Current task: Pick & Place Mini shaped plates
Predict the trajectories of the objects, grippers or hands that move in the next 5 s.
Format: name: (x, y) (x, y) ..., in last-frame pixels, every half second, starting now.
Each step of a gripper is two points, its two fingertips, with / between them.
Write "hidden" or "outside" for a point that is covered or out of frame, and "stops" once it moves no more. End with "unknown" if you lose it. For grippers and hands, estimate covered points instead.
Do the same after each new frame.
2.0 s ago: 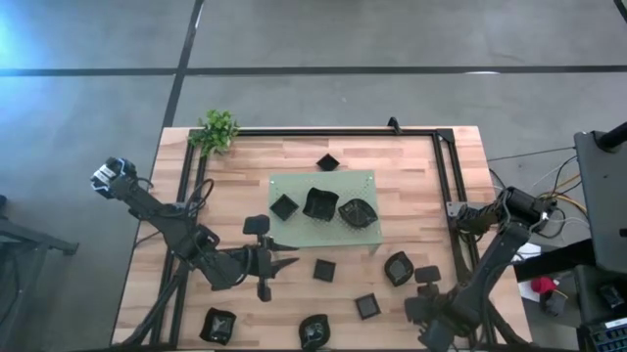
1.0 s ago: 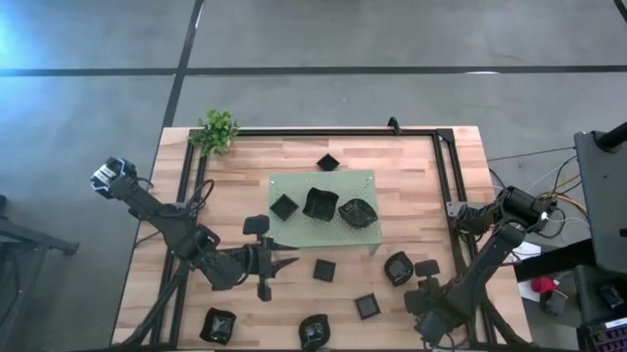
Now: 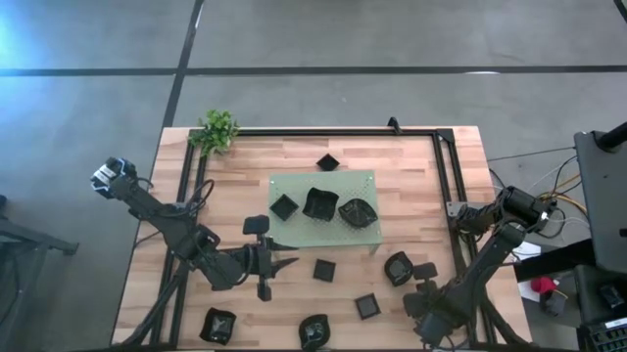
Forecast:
black wavy square dish: (422, 307) (420, 309) (415, 313) (389, 284) (359, 246) (329, 208) (319, 202) stops
robot's left gripper: (298, 248)/(298, 257) (298, 248)/(298, 256) (298, 248)/(298, 256) (298, 248)/(298, 256) (298, 248)/(298, 257) (298, 248)/(298, 256) (298, 248)/(298, 256) (298, 248)/(298, 256) (298, 248)/(298, 256) (297, 248)/(298, 256) (289, 260)/(289, 268)
robot's right gripper: (423, 301)/(421, 295) (419, 304)/(419, 303) (413, 307)/(413, 307) (395, 273)/(395, 273) (360, 214)/(360, 214) (336, 185)/(336, 185) (327, 188)/(327, 188) (326, 192)/(326, 192) (325, 191)/(326, 191) (326, 194)/(327, 187) (339, 190)/(339, 190)

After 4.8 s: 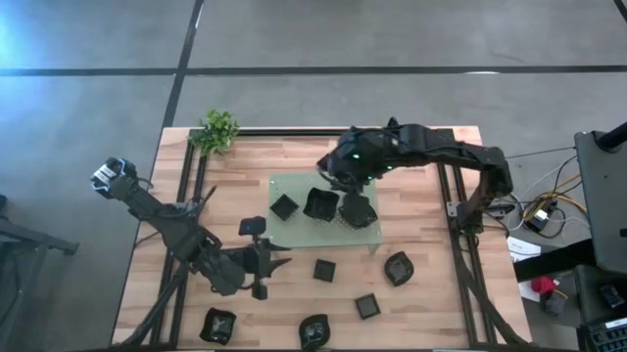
robot's left gripper: (290, 250)/(291, 258) (281, 273)/(280, 281) (253, 291)/(252, 299) (266, 286)/(264, 293) (287, 282)/(286, 289) (305, 276)/(303, 282) (313, 278)/(311, 285) (313, 279)/(312, 285) (314, 277)/(313, 283) (316, 275)/(315, 281) (315, 275)/(314, 278)
robot's right gripper: (333, 189)/(333, 187) (352, 202)/(352, 202) (360, 229)/(360, 229) stops

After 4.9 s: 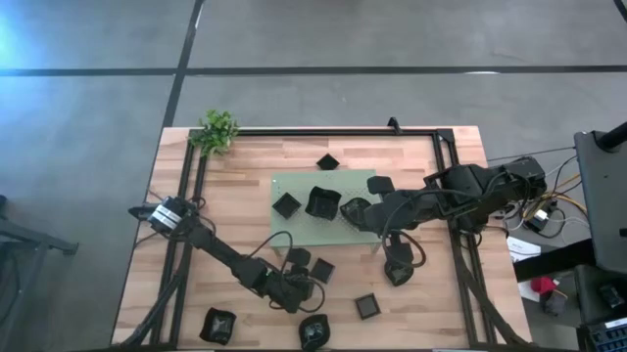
small black square plate: (321, 270) (322, 270) (326, 274) (329, 279) (328, 286) (327, 291) (325, 293) (313, 272) (292, 235) (285, 216) (282, 211)
robot's left gripper: (315, 275)/(314, 279) (316, 276)/(316, 277) (319, 279)/(319, 279) (323, 286)/(323, 286) (323, 296)/(323, 296) (321, 303)/(321, 303) (318, 301)/(318, 301) (308, 286)/(308, 286) (285, 241)/(285, 241) (280, 223)/(280, 223) (277, 220)/(277, 220)

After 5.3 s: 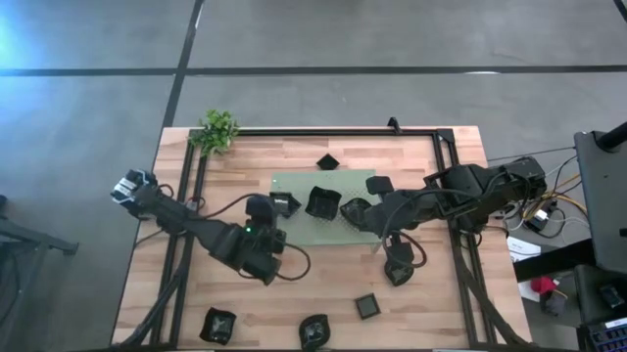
robot's left gripper: (276, 211)/(276, 211) (277, 211)/(277, 211) (279, 212)/(279, 212) (280, 210)/(279, 212) (281, 205)/(280, 207) (286, 206)/(286, 206) (287, 210)/(287, 210) (278, 251)/(278, 251) (261, 283)/(261, 283) (265, 287)/(265, 287) (268, 290)/(268, 290)
robot's right gripper: (360, 229)/(360, 229) (361, 229)/(360, 229) (360, 229)/(360, 229) (360, 229)/(360, 229) (360, 229)/(360, 229) (360, 229)/(360, 229) (361, 229)/(361, 229) (362, 229)/(362, 229) (364, 237)/(364, 237) (387, 268)/(387, 268) (401, 273)/(401, 273)

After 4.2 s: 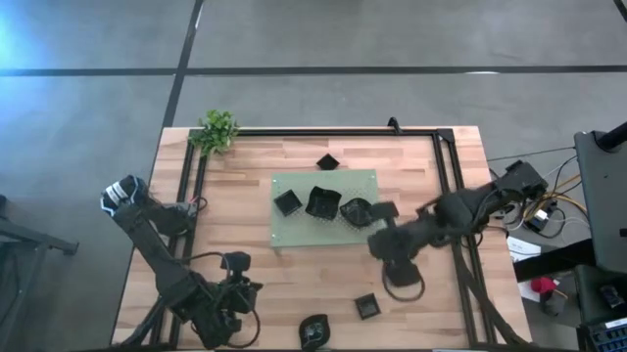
black leaf-shaped dish: (399, 269) (399, 269) (399, 269) (399, 269) (399, 269) (399, 269) (397, 271) (395, 273) (396, 269) (387, 238) (378, 212)
robot's left gripper: (261, 286)/(261, 286) (268, 289)/(268, 289) (269, 289)/(269, 289) (269, 289)/(269, 289) (269, 289)/(269, 289) (269, 288)/(269, 288) (269, 289)/(269, 289) (269, 289)/(269, 289) (269, 289)/(269, 289) (270, 290)/(270, 290) (279, 280)/(279, 280)
robot's right gripper: (372, 252)/(372, 252) (391, 275)/(391, 275) (407, 266)/(407, 266) (413, 262)/(413, 262) (412, 262)/(416, 258) (409, 264)/(412, 261) (407, 266)/(409, 264) (405, 266)/(405, 266) (410, 262)/(410, 262) (398, 231)/(398, 231) (383, 197)/(383, 197)

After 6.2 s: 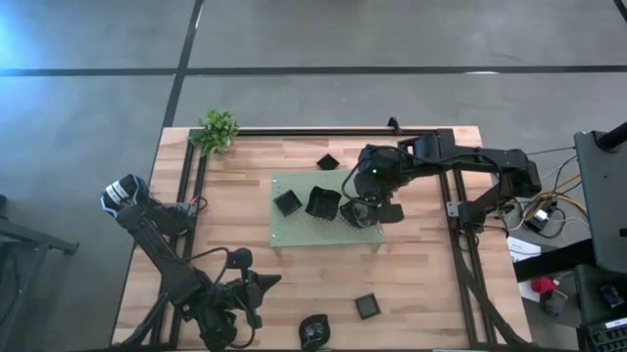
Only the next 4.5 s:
robot's left gripper: (281, 277)/(281, 277) (281, 277)/(281, 277) (280, 277)/(280, 277) (279, 279)/(279, 279) (278, 283)/(278, 283) (272, 299)/(272, 299) (242, 311)/(242, 311) (232, 319)/(232, 319) (231, 311)/(229, 316) (228, 310)/(226, 314)
robot's right gripper: (364, 197)/(364, 197) (361, 198)/(361, 198) (361, 198)/(360, 192) (364, 196)/(364, 194) (373, 226)/(373, 226) (382, 259)/(382, 259) (374, 268)/(374, 268) (367, 270)/(367, 270) stops

